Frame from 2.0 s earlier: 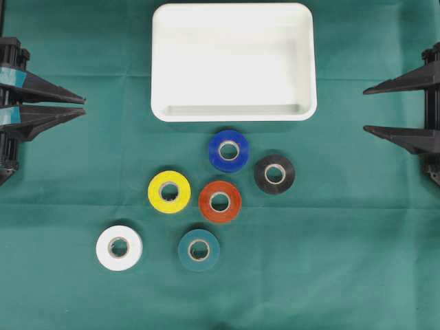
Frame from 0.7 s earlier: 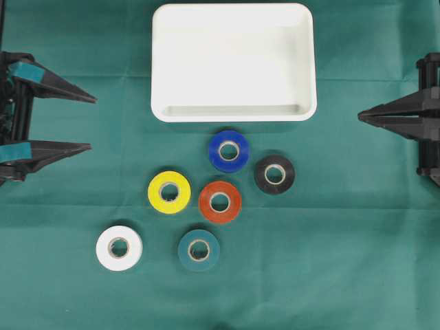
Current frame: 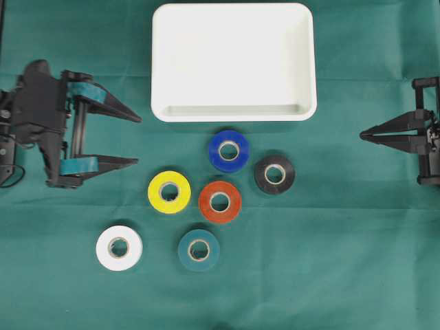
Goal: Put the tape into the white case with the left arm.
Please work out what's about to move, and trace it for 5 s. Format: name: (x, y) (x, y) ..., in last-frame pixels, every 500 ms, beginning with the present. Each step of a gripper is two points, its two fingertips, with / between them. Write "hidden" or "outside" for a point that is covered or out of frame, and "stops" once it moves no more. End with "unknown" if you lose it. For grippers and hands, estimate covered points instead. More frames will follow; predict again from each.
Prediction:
yellow tape roll: (169, 192) (169, 192) (169, 192) (169, 192) (169, 192) (169, 192) (169, 192) (169, 192) (167, 191) (162, 197) (167, 168)
robot's left gripper: (136, 117)/(130, 170) (159, 128)/(154, 178) (163, 130)/(158, 179) (156, 154)/(146, 203) (159, 155)/(150, 203) (161, 155)/(154, 200) (170, 159)/(163, 203) (171, 160)/(165, 202) (168, 175)/(167, 186) (164, 182)/(161, 193) (162, 163)/(160, 175)
robot's right gripper: (357, 146)/(357, 146) (366, 149)/(366, 149) stops

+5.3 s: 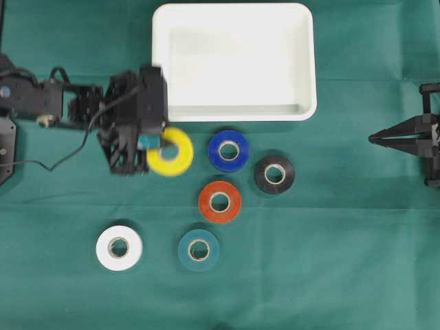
yellow tape roll: (170, 152) (174, 91) (179, 57) (186, 43) (188, 49) stops
robot's left gripper: (169, 134)/(169, 146) (171, 73)/(173, 84) (177, 41)/(180, 52) (182, 27)/(186, 38) (178, 12)/(192, 50) (175, 13)/(189, 52) (164, 45)/(172, 88) (148, 85)/(150, 130) (122, 100)/(122, 145) (114, 117)/(110, 163) (112, 131)/(104, 176)

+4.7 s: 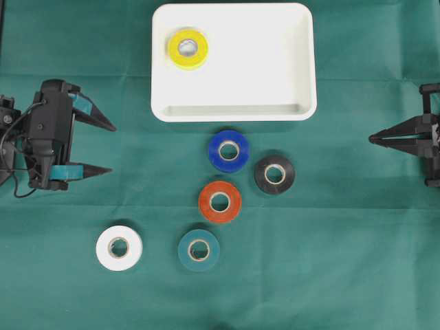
teal tape roll: (199, 250) (199, 250) (199, 250) (199, 250) (199, 250) (199, 250) (199, 250) (199, 250) (199, 250) (201, 247) (202, 239)
robot's left gripper: (112, 129)/(105, 174) (114, 133)/(106, 178) (143, 161)/(131, 205) (174, 185)/(161, 228) (195, 215)/(182, 259) (195, 220)/(183, 263) (196, 218)/(185, 260) (195, 213)/(194, 255) (192, 212)/(195, 252) (197, 216)/(201, 252) (193, 225)/(194, 236)

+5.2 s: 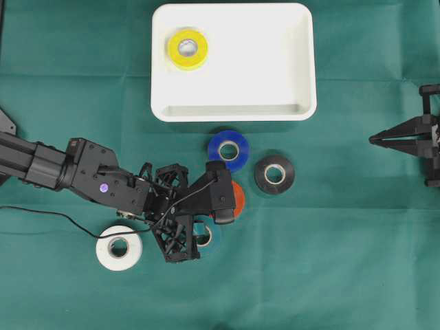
teal tape roll: (201, 235) (185, 243) (184, 209) (185, 166) (185, 118) (185, 91) (189, 89) (193, 89) stops
robot's left gripper: (192, 225)/(193, 236) (185, 231)/(186, 242) (171, 221)/(171, 234) (180, 173)/(182, 185) (182, 97)/(184, 107) (184, 74)/(187, 84) (180, 73)/(185, 91) (176, 66)/(186, 102) (159, 74)/(166, 113) (124, 93)/(126, 135) (85, 108)/(85, 150)

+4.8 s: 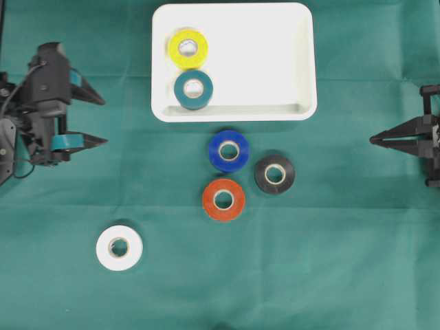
robot's left gripper: (103, 102)/(104, 145) (75, 112)/(73, 154) (76, 122)/(72, 164) (81, 131)/(74, 173) (115, 140)/(109, 181) (168, 149)/(163, 189) (216, 149)/(214, 189) (247, 146)/(246, 185) (267, 146)/(267, 185) (272, 143)/(273, 180) (273, 144)/(274, 180)

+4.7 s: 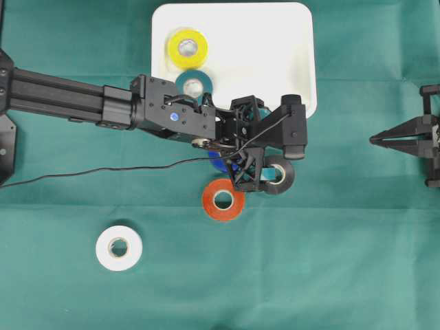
black tape roll: (274, 174) (273, 174) (272, 174) (271, 175) (272, 178) (260, 125) (247, 76) (239, 54) (237, 49) (237, 53) (237, 53)
robot's left gripper: (273, 144)/(273, 181) (275, 143)/(276, 178) (274, 156)/(275, 166) (275, 167)/(275, 178) (275, 164)/(274, 176) (263, 108)/(264, 120) (243, 58)/(246, 68) (236, 32)/(239, 42) (232, 25)/(240, 53) (217, 23)/(227, 58) (175, 31)/(184, 69)

